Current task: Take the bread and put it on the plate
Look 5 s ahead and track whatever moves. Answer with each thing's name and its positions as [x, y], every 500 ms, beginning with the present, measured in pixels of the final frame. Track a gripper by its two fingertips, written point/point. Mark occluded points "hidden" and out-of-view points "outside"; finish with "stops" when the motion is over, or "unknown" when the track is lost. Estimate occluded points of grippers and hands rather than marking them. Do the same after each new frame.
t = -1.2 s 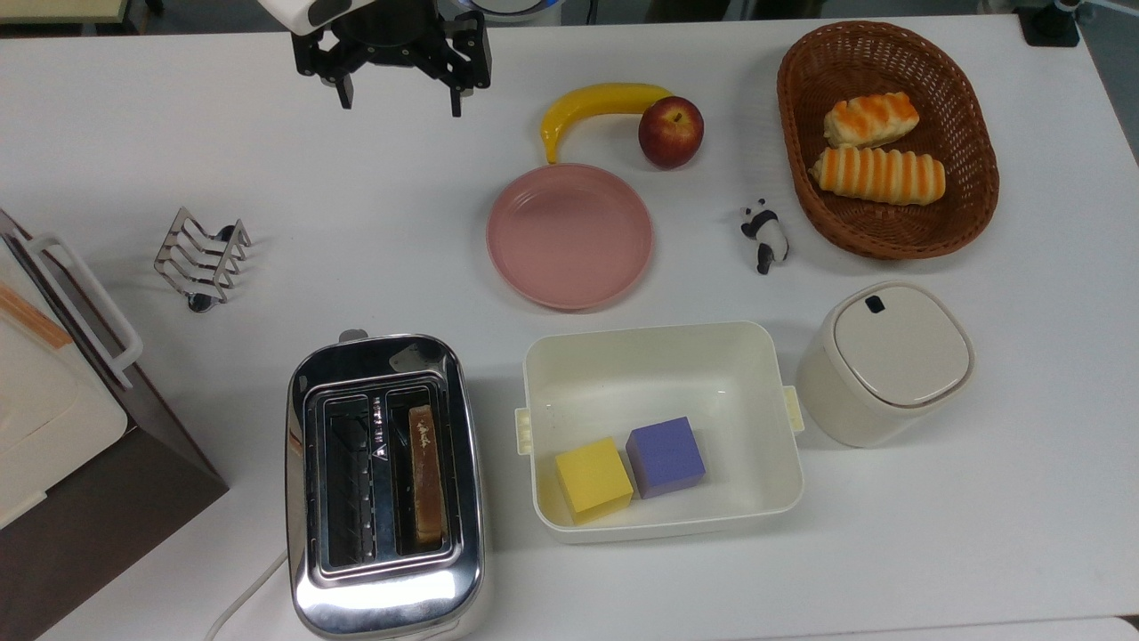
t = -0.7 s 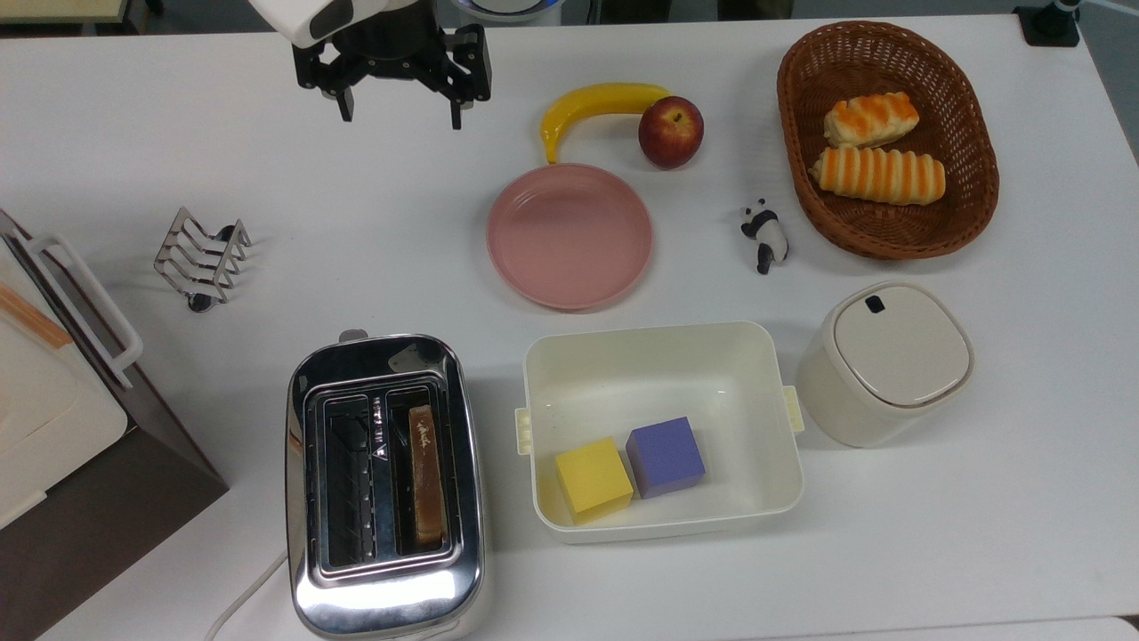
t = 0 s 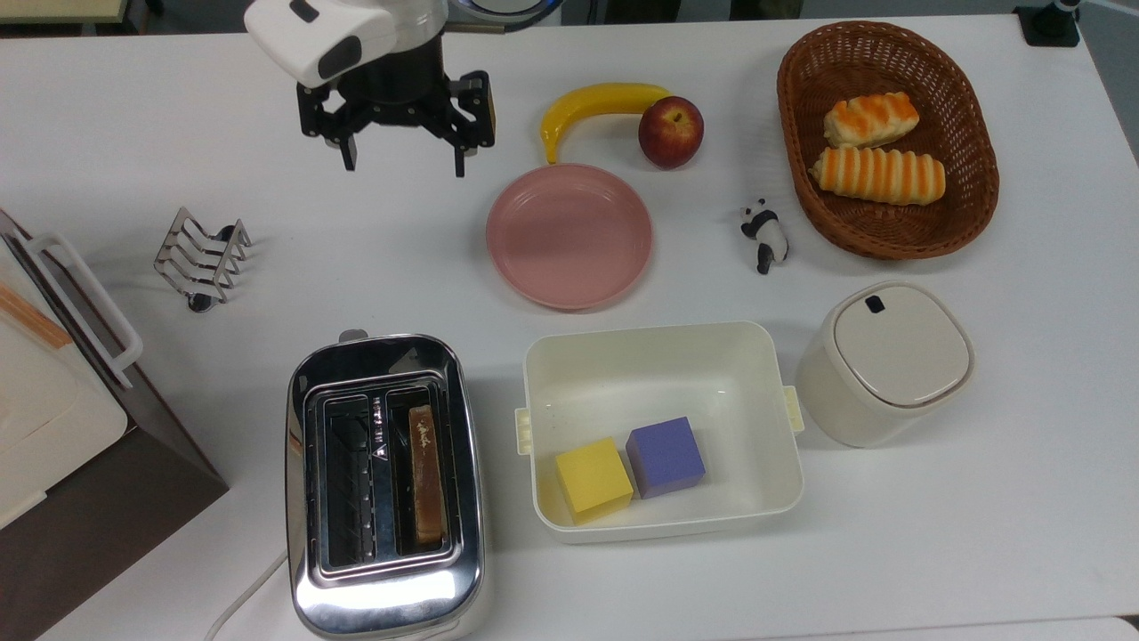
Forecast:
slice of toast bread: [425, 472] [425, 472] [425, 472] [425, 472] [425, 472] [425, 472] [418, 473] [402, 472] [405, 409] [458, 275] [540, 156]
gripper: [356, 163]/[456, 169] [355, 186]/[455, 189] [353, 197]/[453, 201] [350, 208]/[452, 212] [342, 293]/[447, 297] [352, 383]/[451, 385] [389, 429]/[435, 430] [396, 432]/[408, 432] [341, 323]/[355, 325] [461, 244]/[472, 244] [520, 100]/[528, 96]

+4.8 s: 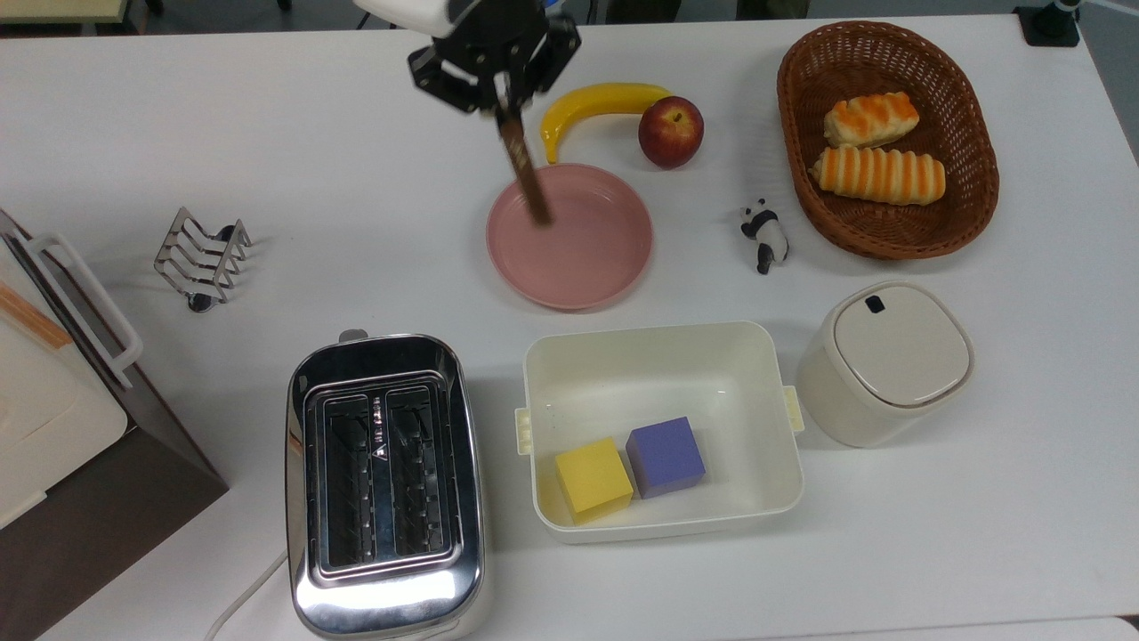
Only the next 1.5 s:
slice of toast bread: [523, 164] [575, 144] [587, 207] [574, 246]
gripper: [506, 127]/[515, 125] [551, 112]/[558, 108] [582, 157]/[593, 149] [494, 230]/[561, 193]

